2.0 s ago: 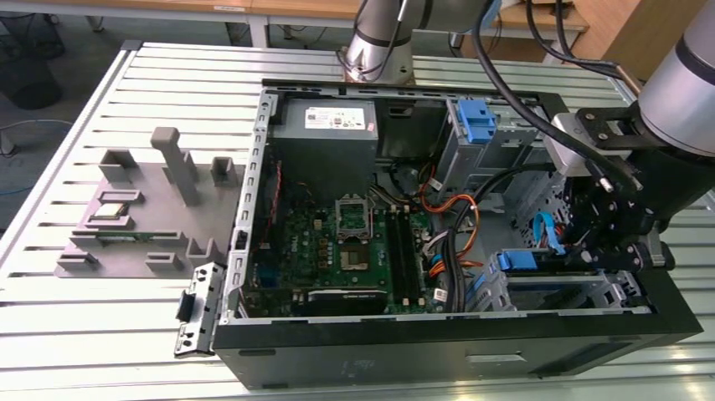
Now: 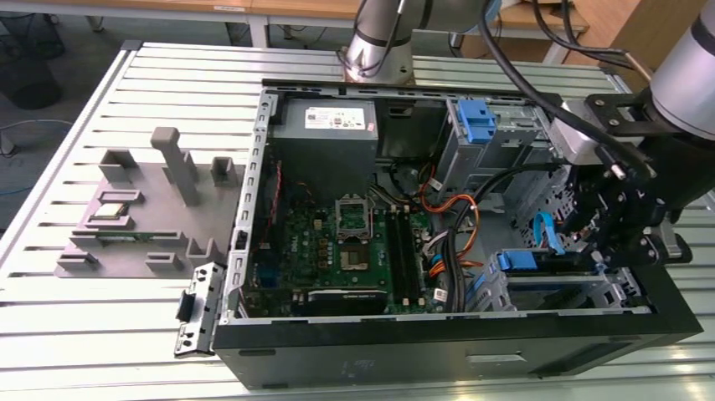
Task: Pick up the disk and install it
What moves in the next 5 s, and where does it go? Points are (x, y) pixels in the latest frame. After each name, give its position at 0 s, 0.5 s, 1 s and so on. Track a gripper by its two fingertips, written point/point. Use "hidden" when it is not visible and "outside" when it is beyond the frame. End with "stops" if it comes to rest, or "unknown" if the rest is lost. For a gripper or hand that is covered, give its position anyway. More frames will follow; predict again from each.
gripper: (574, 230)/(588, 261) (578, 226)/(593, 257) (583, 224)/(598, 255) (593, 223)/(609, 254) (595, 223)/(610, 254) (594, 224)/(610, 254) (591, 224)/(606, 254) (596, 223)/(611, 253) (606, 222)/(622, 253) (596, 221)/(611, 252) (597, 220)/(612, 251)

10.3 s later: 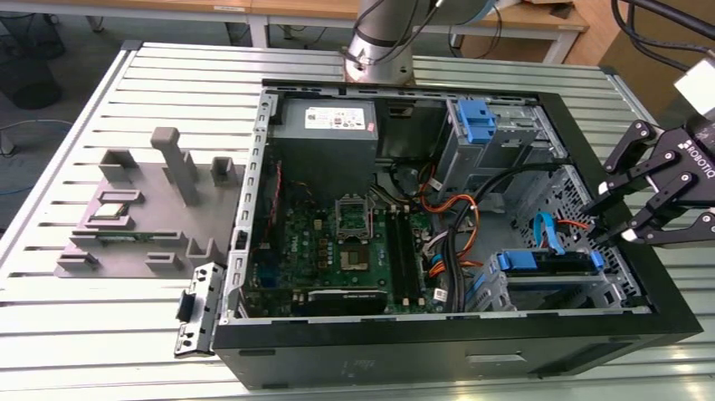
gripper: (593, 213)/(608, 242) (595, 217)/(605, 238) (596, 220)/(603, 235) (596, 219)/(604, 234) (600, 225)/(609, 240) (599, 222)/(607, 237) (598, 220)/(607, 234) (602, 226)/(611, 240) stops

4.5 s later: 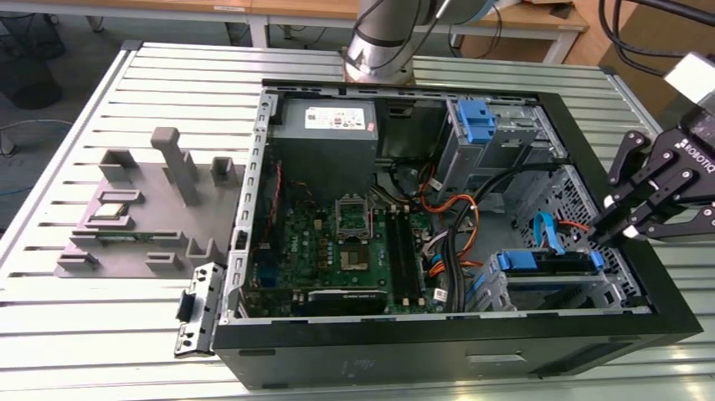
black power connector with orange wires: (595, 237) (595, 238) (594, 238) (594, 238) (593, 240) (590, 241) (588, 241) (585, 241) (583, 241) stops
gripper: (601, 229)/(611, 243) (601, 230)/(611, 244) (601, 230)/(611, 244) (601, 230)/(611, 244) (604, 234)/(608, 240) (605, 235)/(608, 240) (601, 235)/(604, 240) (592, 236)/(595, 240) (589, 237)/(592, 242) (592, 236)/(595, 241) (596, 233)/(599, 238)

